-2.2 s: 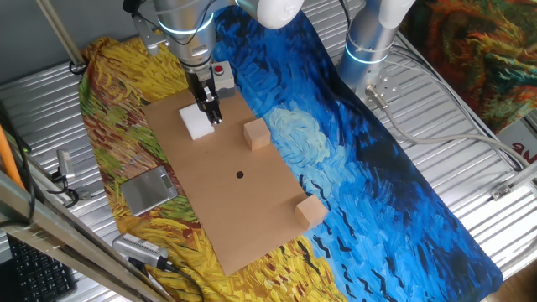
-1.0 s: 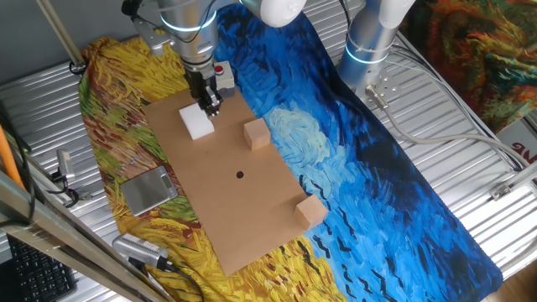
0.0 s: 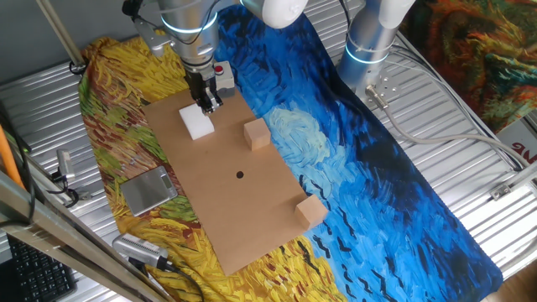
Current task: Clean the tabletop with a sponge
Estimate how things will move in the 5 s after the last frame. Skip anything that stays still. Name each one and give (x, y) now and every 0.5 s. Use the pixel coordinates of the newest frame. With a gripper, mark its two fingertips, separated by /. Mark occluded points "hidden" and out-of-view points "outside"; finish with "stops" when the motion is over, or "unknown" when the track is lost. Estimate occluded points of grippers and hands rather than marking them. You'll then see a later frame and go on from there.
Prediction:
gripper: (207, 113)/(207, 113) (205, 113)/(205, 113) (204, 114)/(204, 114) (204, 114)/(204, 114) (196, 111)/(196, 111) (192, 116)/(192, 116) (196, 109)/(196, 109) (198, 112)/(198, 112) stops

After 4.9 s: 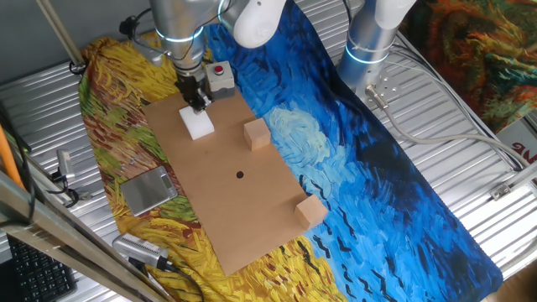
gripper: (198, 114)/(198, 114) (198, 114)/(198, 114) (198, 113)/(198, 113) (198, 113)/(198, 113) (198, 113)/(198, 113) (198, 114)/(198, 114) (198, 115)/(198, 115) (198, 115)/(198, 115) (199, 115)/(198, 115) (205, 112)/(190, 119) (205, 114)/(187, 122)

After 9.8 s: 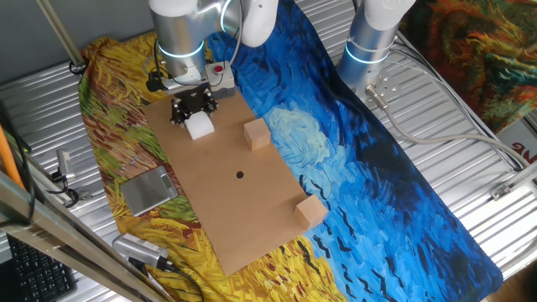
white sponge: (196, 121) (197, 121) (197, 121) (197, 121) (196, 121) (193, 121) (187, 118) (182, 115) (178, 114) (175, 117) (174, 116)
gripper: (208, 120)/(184, 129) (208, 120)/(185, 128) (204, 122)/(190, 127) (200, 124)/(194, 126) (199, 124)/(193, 125) (194, 125)/(188, 126) (190, 122)/(184, 123) (186, 115)/(180, 114) (179, 116)/(173, 114) (175, 120)/(171, 117) (175, 119)/(171, 116)

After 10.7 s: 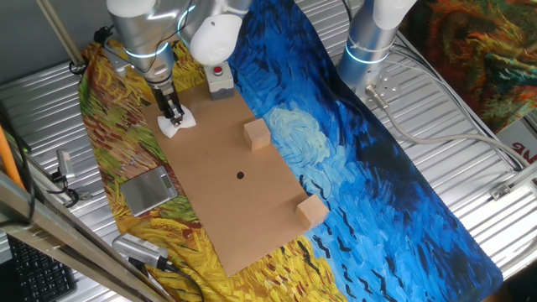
white sponge: (176, 122) (177, 123) (177, 124) (177, 126) (178, 127) (178, 129) (179, 131) (180, 133) (181, 136) (182, 140) (182, 142)
gripper: (176, 127)/(174, 123) (177, 128)/(174, 124) (177, 128)/(174, 124) (177, 130)/(175, 126) (178, 133)/(175, 128) (178, 133)/(176, 129) (179, 136)/(176, 132) (179, 139)/(177, 134) (180, 141)/(178, 137) (181, 145)/(179, 140) (182, 147)/(180, 142)

